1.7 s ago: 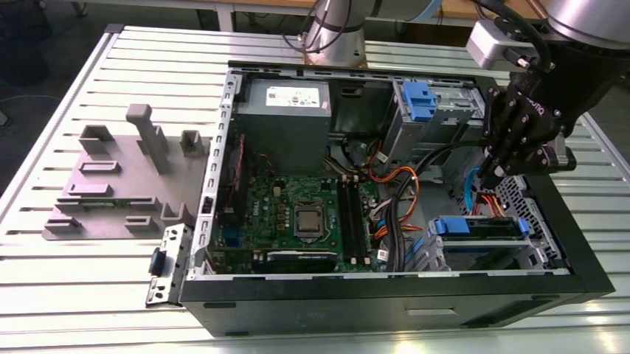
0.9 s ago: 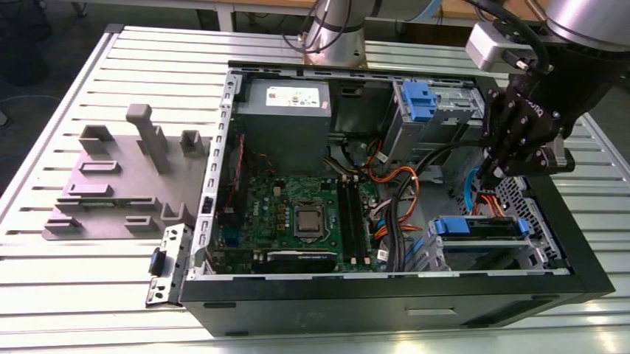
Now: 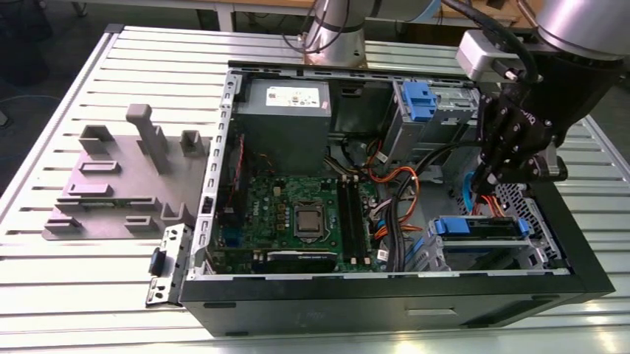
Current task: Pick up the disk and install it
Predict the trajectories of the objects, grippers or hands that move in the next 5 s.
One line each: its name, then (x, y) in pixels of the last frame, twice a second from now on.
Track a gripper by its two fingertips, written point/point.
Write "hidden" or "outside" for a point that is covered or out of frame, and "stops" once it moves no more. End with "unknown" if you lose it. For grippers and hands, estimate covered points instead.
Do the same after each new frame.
gripper: (479, 186)/(481, 190) (479, 185)/(481, 190) (481, 187)/(483, 191) (480, 191)/(482, 196) (480, 199)/(482, 203) (482, 200)/(484, 205) (481, 198)/(483, 202) (481, 201)/(483, 206) (483, 209)/(485, 214) stops

